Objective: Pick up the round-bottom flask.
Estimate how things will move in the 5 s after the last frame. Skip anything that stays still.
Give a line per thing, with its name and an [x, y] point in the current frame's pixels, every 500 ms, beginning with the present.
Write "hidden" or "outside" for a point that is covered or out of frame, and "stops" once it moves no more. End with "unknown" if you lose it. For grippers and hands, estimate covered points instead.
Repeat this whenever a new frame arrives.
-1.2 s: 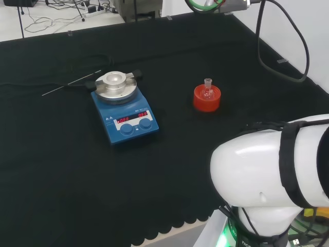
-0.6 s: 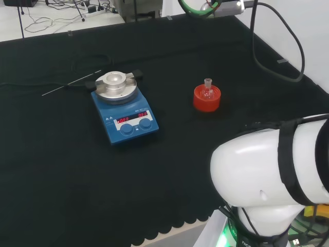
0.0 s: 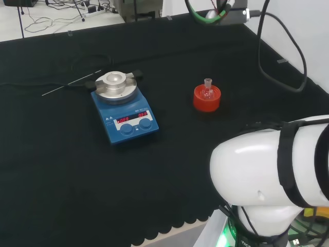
robot's hand: outside [190, 3] [194, 30] [200, 53] [215, 53] [208, 76] [207, 79] [208, 80] [209, 80] [208, 83] [208, 83]

